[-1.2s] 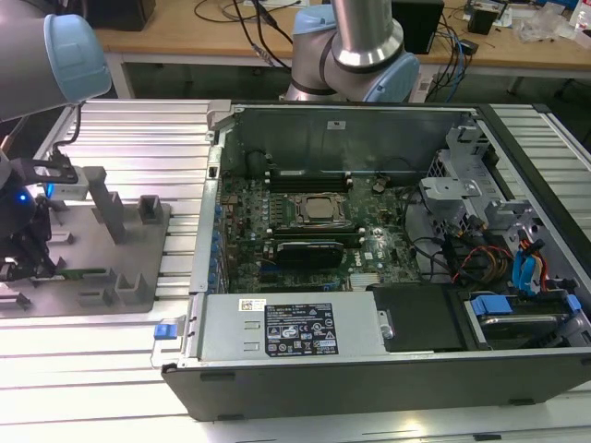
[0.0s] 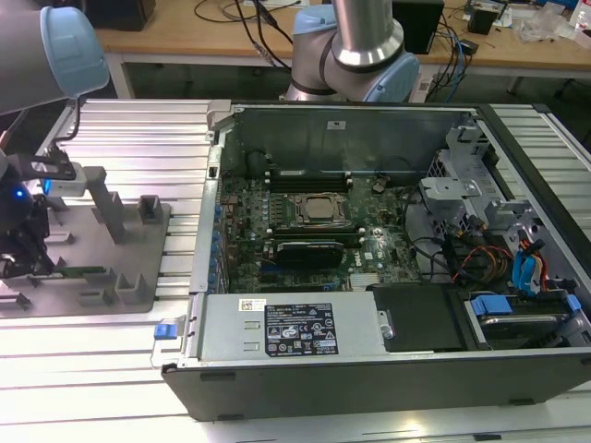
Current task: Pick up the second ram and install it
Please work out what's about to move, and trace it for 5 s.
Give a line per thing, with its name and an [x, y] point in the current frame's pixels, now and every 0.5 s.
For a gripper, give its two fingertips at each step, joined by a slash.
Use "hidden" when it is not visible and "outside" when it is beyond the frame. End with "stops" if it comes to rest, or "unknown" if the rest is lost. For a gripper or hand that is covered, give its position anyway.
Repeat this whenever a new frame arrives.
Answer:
green RAM stick: [61, 272] [56, 265] [52, 259] [47, 252] [39, 241] [30, 228] [20, 214] [12, 204] [6, 197] [2, 189] [0, 181]
gripper: [28, 286]/[28, 286] [28, 285]/[28, 285] [25, 282]/[25, 282] [17, 271]/[17, 271] [1, 252]/[1, 252] outside outside outside outside outside outside

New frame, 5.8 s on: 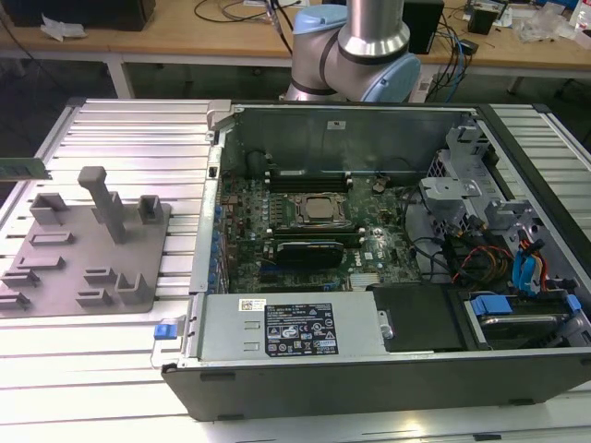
green RAM stick: [0, 169] [0, 162] [0, 156] [5, 150] [27, 150] [50, 150] [72, 150] [99, 150] [130, 150] [164, 150] [193, 151]
gripper: outside outside outside outside outside outside [43, 160]/[43, 160] [70, 161]/[70, 161] [100, 161]/[100, 161] [133, 161]/[133, 161] [171, 162]/[171, 162]

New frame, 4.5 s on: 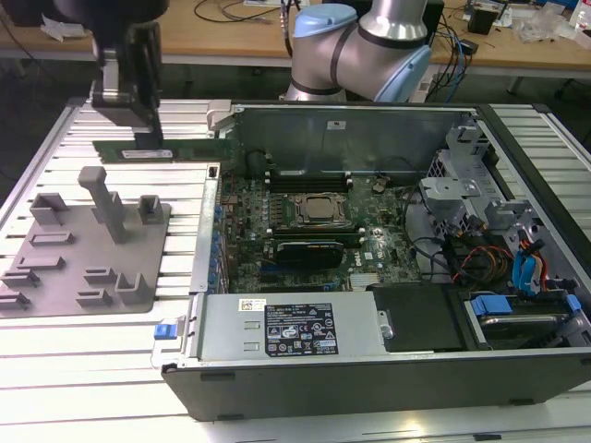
green RAM stick: [164, 150] [193, 151] [222, 151] [240, 151] [277, 151] [303, 153] [313, 161] [312, 164] [310, 168] [309, 171] [310, 175]
gripper: [133, 161]/[133, 161] [171, 162]/[171, 162] [202, 162]/[202, 162] [226, 162]/[226, 162] [255, 162]/[255, 162] [286, 163]/[286, 163] [297, 171]/[297, 171] [296, 178]/[296, 178] [294, 178]/[294, 178] [294, 182]/[294, 182] [294, 186]/[294, 186]

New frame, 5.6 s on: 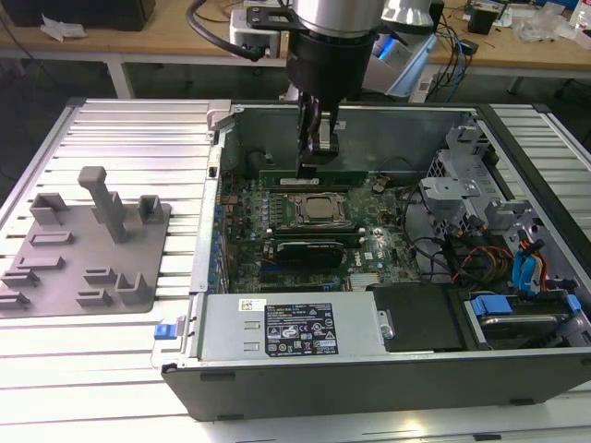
green RAM stick: [313, 179] [315, 183] [317, 186] [316, 188] [316, 190] [316, 194] [316, 199] [316, 202] stops
gripper: [298, 190]/[298, 190] [300, 193]/[300, 193] [303, 195]/[303, 195] [302, 197]/[302, 197] [301, 200]/[301, 200] [301, 204]/[301, 204] [301, 208]/[301, 208] [300, 213]/[300, 213] stops

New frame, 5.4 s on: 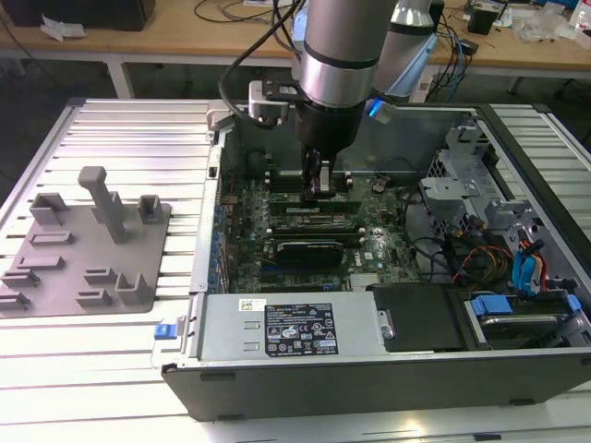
green RAM stick: [315, 208] [315, 212] [316, 216] [316, 221] stops
gripper: [300, 217]/[300, 217] [299, 224]/[299, 224] [303, 228]/[303, 228] [302, 233]/[302, 233] stops

